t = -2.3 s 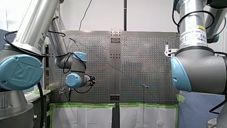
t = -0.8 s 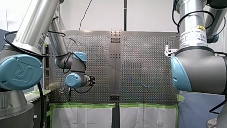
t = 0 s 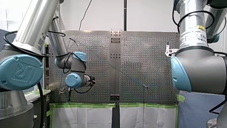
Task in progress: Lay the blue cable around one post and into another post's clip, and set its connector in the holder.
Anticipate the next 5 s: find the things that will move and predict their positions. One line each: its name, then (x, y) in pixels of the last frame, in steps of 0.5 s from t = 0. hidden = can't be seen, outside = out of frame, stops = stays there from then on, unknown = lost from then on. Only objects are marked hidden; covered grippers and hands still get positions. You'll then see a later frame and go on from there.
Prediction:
robot's left gripper: (94, 81) (93, 81) (93, 81) (93, 81) (93, 81) (93, 82) (93, 82) (93, 81) (95, 77) (92, 77) (91, 76)
robot's right gripper: (172, 54) (174, 54) (176, 55) (180, 58) (181, 60) (172, 59) (164, 63) (154, 65) (144, 67) (137, 65) (129, 66)

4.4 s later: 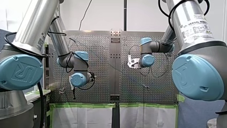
robot's right gripper: (138, 65) (131, 66) (121, 68) (124, 68) (124, 71) stops

